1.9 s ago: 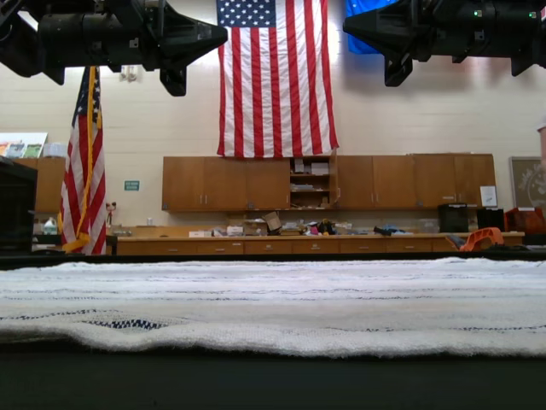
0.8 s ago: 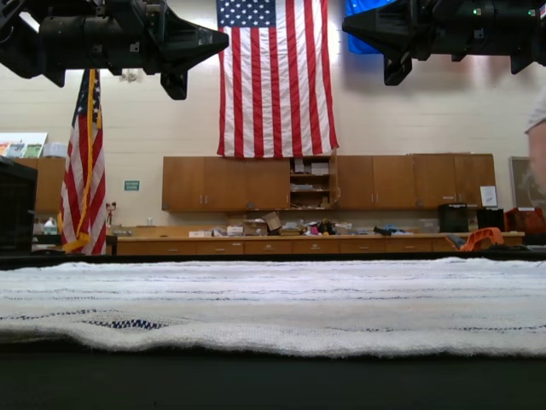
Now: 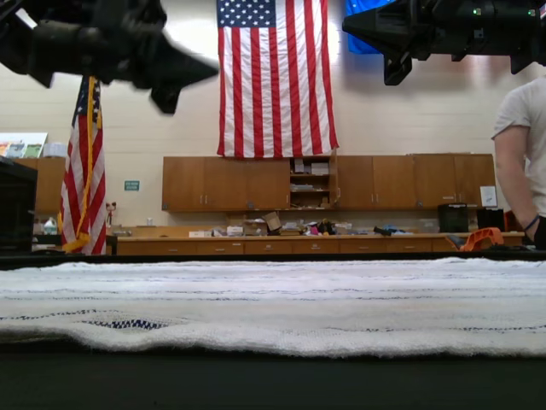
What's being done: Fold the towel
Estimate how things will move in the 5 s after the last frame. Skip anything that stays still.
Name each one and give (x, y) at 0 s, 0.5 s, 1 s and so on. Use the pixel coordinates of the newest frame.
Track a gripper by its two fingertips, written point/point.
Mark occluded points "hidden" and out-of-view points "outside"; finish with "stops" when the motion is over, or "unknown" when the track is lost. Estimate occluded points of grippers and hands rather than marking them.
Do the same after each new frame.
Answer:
left gripper: (218, 70)/(218, 73) (156, 126)/(158, 124) (105, 194)/(108, 192) (74, 234)/(78, 232) (63, 251)/(84, 247) (57, 261)/(81, 261) (61, 263)/(81, 265) (67, 263)/(83, 266) (90, 260)/(96, 258) (116, 244)/(120, 242) (180, 231)/(185, 228)
right gripper: (343, 23)/(343, 28) (343, 23)/(343, 28) (344, 21)/(343, 27) (344, 21)/(343, 27) (344, 30)/(343, 37) (345, 32)/(343, 39) (345, 32)/(343, 39) (345, 32)/(343, 39) (344, 34)/(343, 41) (343, 36)/(342, 43) (345, 31)/(344, 38)

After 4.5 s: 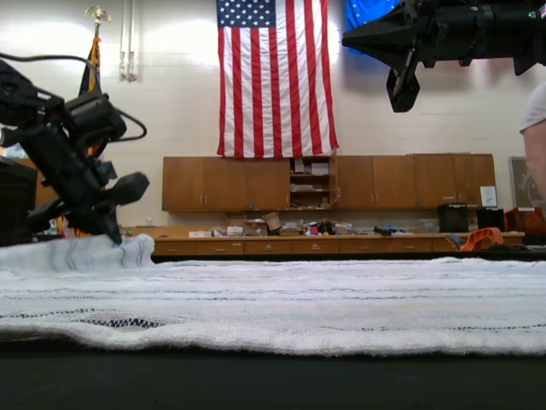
left gripper: (116, 244)/(120, 242) (180, 231)/(185, 228) (245, 217)/(250, 215) (328, 204)/(334, 201) (363, 210)/(369, 207) (369, 218)/(388, 208) (330, 216)/(361, 205) (273, 208)/(303, 206) (247, 218)/(276, 212) (221, 227)/(250, 219) (221, 227)/(251, 219)
right gripper: (343, 36)/(342, 43) (345, 31)/(344, 38) (347, 27)/(345, 33) (352, 14)/(349, 21) (380, 4)/(375, 6) (392, 0)/(386, 0) (387, 34)/(383, 36) (389, 112)/(385, 115) (410, 180)/(399, 177) (430, 248)/(412, 240) (431, 258)/(413, 253)

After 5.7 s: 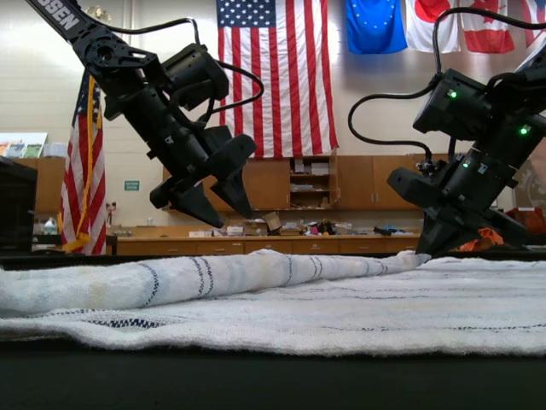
white striped towel: (277, 301) (279, 300) (305, 278) (353, 273) (374, 271) (388, 270) (396, 269) stops
left gripper: (221, 227)/(251, 219) (221, 227)/(251, 219) (222, 228)/(251, 219) (223, 229)/(251, 219) (223, 229)/(251, 219) (223, 230)/(251, 219) (221, 231)/(249, 220) (225, 230)/(246, 218) (230, 241)/(243, 229) (217, 281)/(240, 268) (236, 267)/(247, 258)
right gripper: (424, 258)/(416, 255) (409, 246)/(404, 243) (435, 202)/(429, 201) (458, 217)/(452, 216) (471, 223)/(463, 222) (482, 226)/(471, 226) (492, 230)/(474, 230) (484, 234)/(461, 227) (455, 225)/(433, 209) (423, 207)/(403, 190) (416, 203)/(396, 186)

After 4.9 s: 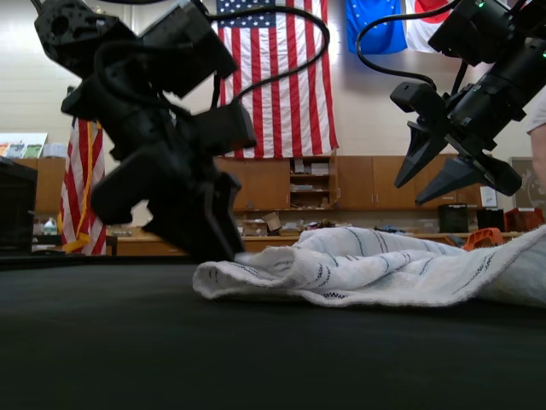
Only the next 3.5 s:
white striped towel: (396, 270) (395, 269) (393, 268) (386, 260) (379, 249) (386, 253) (394, 261) (393, 264)
left gripper: (234, 268)/(246, 259) (244, 261)/(252, 254) (244, 253)/(252, 246) (281, 198)/(284, 197) (342, 128)/(338, 136) (371, 136)/(362, 147) (391, 146)/(375, 163) (454, 108)/(416, 148)
right gripper: (416, 203)/(396, 186) (415, 202)/(395, 185) (413, 202)/(392, 184) (410, 198)/(390, 180) (409, 197)/(389, 179) (409, 197)/(389, 179) (409, 197)/(390, 179) (418, 189)/(399, 167)

